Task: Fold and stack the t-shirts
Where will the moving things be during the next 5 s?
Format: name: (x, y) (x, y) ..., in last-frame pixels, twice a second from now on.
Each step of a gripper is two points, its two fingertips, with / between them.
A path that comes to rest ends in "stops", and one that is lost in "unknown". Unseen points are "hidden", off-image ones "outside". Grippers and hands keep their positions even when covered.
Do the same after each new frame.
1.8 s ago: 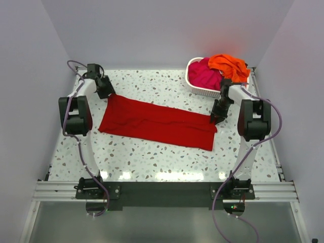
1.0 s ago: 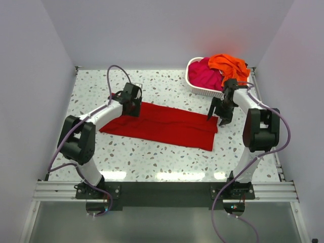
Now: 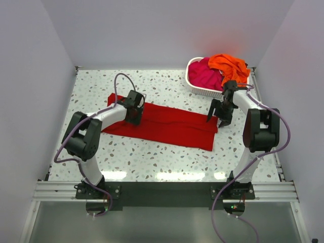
robot's left gripper: (133, 122)/(137, 123) (133, 123)/(138, 124) (134, 124)/(137, 125) (136, 125)/(136, 125) (140, 129)/(140, 129) (134, 123)/(141, 124) (118, 126)/(124, 126) (113, 128)/(118, 128) (111, 130)/(115, 129) (114, 128)/(114, 128) (116, 132)/(116, 132)

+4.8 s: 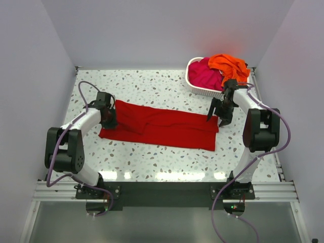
red t-shirt: (158, 126) (158, 126) (158, 126) (158, 126) (158, 126) (158, 124) (153, 120) (146, 117) (143, 116) stops
robot's left gripper: (115, 128)/(115, 128) (116, 135)/(116, 135) (112, 134)/(113, 134) (107, 125)/(116, 121) (124, 132)/(132, 128) (123, 127)/(130, 123) (118, 110)/(125, 108) (108, 98)/(117, 96) (117, 91)/(129, 88) (141, 111)/(153, 109) (126, 123)/(140, 120)
robot's right gripper: (207, 121)/(219, 126) (207, 121)/(219, 126) (207, 122)/(219, 126) (208, 118)/(219, 122) (199, 117)/(211, 120) (197, 126)/(209, 129) (187, 139)/(199, 141) (173, 146)/(185, 147) (171, 135)/(183, 133) (172, 140)/(184, 137) (172, 144)/(182, 141)

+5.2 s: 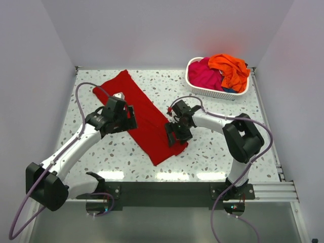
red t-shirt: (140, 117) (137, 123) (137, 124) (137, 124) (137, 124) (137, 124) (137, 124) (137, 125) (138, 129) (137, 128) (133, 122)
robot's left gripper: (122, 129)/(136, 126) (115, 151)/(129, 146) (124, 158)/(137, 153) (136, 168)/(148, 164) (140, 174)/(151, 171) (139, 176)/(148, 173) (141, 175)/(142, 174) (142, 175)/(142, 175) (151, 179)/(151, 179) (148, 173)/(148, 173) (138, 158)/(138, 158)
robot's right gripper: (169, 147)/(180, 144) (161, 161)/(172, 157) (163, 156)/(175, 150) (175, 152)/(187, 149) (175, 159)/(184, 157) (174, 159)/(182, 158) (175, 161)/(176, 161) (175, 161)/(175, 160) (175, 157)/(175, 157) (173, 148)/(174, 148) (163, 134)/(163, 134)

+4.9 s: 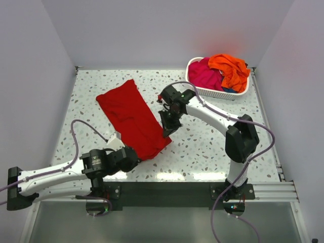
red t-shirt: (134, 123) (133, 120) (132, 118) (131, 118) (131, 117) (131, 117) (131, 117) (131, 117) (131, 117) (141, 122) (151, 129)
robot's left gripper: (141, 160)/(141, 160) (130, 146)/(130, 146) (122, 137)/(122, 137) (118, 133)/(118, 132) (105, 122)/(114, 115) (117, 146)/(127, 140) (122, 154)/(132, 147) (125, 153)/(133, 148) (129, 150)/(134, 146) (135, 152)/(141, 150) (139, 165)/(145, 163)
robot's right gripper: (165, 136)/(165, 136) (158, 127)/(159, 127) (152, 117)/(152, 117) (146, 114)/(149, 114) (141, 94)/(152, 97) (157, 126)/(168, 127) (159, 128)/(168, 128) (160, 133)/(166, 133) (164, 134)/(164, 134) (174, 142)/(174, 142) (183, 154)/(183, 154)

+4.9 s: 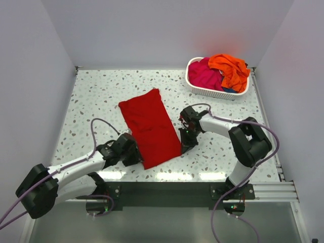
red t-shirt: (151, 129) (151, 131) (151, 131) (151, 131) (152, 132) (154, 136) (153, 132) (151, 128) (151, 125) (150, 124) (149, 124)
robot's left gripper: (137, 162)/(143, 160) (148, 171)/(152, 170) (145, 173)/(149, 172) (147, 172)/(150, 171) (148, 171)/(148, 171) (155, 176)/(155, 176) (151, 157)/(151, 157) (137, 140)/(137, 140) (130, 132)/(130, 132) (118, 108)/(131, 101) (122, 132)/(135, 124)
robot's right gripper: (182, 152)/(182, 152) (184, 154)/(184, 154) (183, 153)/(183, 153) (183, 153)/(183, 153) (184, 153)/(184, 153) (191, 153)/(191, 153) (185, 130)/(185, 130) (173, 115)/(173, 115) (164, 107)/(164, 107) (156, 88)/(171, 90) (167, 96)/(180, 99)

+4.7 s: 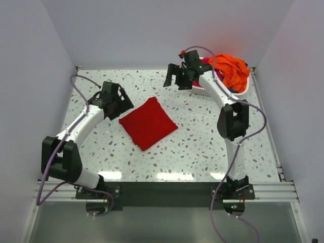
red t-shirt: (149, 124) (149, 124) (149, 123) (151, 122) (148, 121) (129, 115) (110, 105) (97, 102) (94, 101) (92, 100) (92, 100)
robot's left gripper: (119, 115)/(132, 107) (126, 139)/(138, 130) (130, 138)/(142, 129) (136, 133)/(143, 128) (134, 128)/(134, 128) (115, 114)/(115, 114) (97, 104)/(97, 104) (81, 101)/(81, 101) (79, 100)/(79, 100) (67, 99)/(83, 97) (95, 87)/(112, 87)
robot's right gripper: (164, 86)/(178, 89) (166, 99)/(178, 102) (161, 110)/(173, 112) (158, 119)/(170, 119) (160, 122)/(172, 122) (166, 121)/(179, 121) (166, 116)/(180, 116) (166, 116)/(179, 116) (166, 117)/(179, 117) (165, 117)/(179, 117) (172, 110)/(186, 111)

